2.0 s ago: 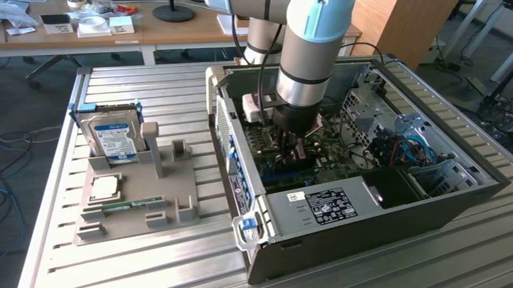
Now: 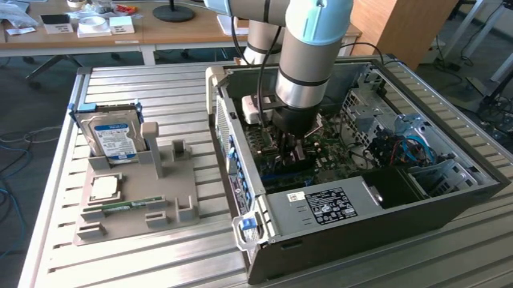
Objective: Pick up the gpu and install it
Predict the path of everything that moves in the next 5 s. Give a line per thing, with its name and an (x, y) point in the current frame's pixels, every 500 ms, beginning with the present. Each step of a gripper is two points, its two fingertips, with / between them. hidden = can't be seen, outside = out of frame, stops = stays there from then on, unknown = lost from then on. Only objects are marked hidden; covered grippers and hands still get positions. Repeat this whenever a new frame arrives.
gripper: (281, 161)/(284, 168) (281, 161)/(284, 168) (280, 159)/(284, 169) (279, 153)/(287, 173) (280, 148)/(288, 169) (281, 142)/(290, 163) (283, 136)/(292, 157) (284, 132)/(293, 153) (285, 128)/(294, 149) stops

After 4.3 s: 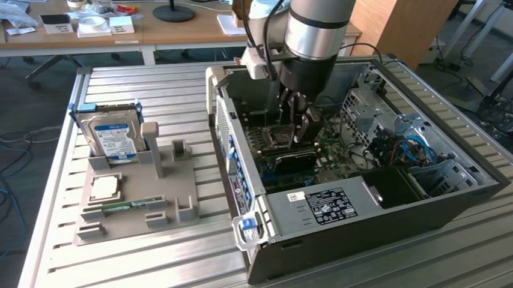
gripper: (285, 125)/(295, 147) (285, 125)/(295, 146) (288, 125)/(298, 146) (289, 123)/(299, 144) (289, 121)/(299, 142) (289, 121)/(299, 142) (289, 121)/(299, 142) (289, 122)/(299, 142) (291, 127)/(297, 139) (293, 132)/(294, 134) (294, 133)/(294, 133)

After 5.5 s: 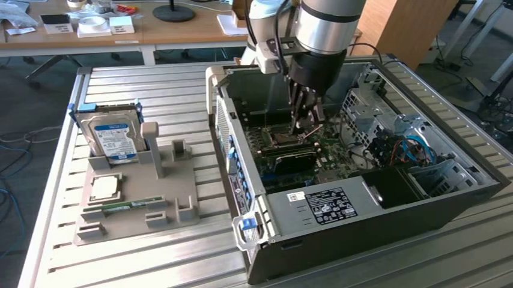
gripper: (296, 132)/(296, 133) (296, 135)/(296, 136) (295, 139)/(295, 139) (294, 142)/(294, 142) (294, 143)/(294, 143) (293, 142)/(293, 142) (292, 145)/(292, 145) (291, 147)/(291, 147) (290, 148)/(290, 148) stops

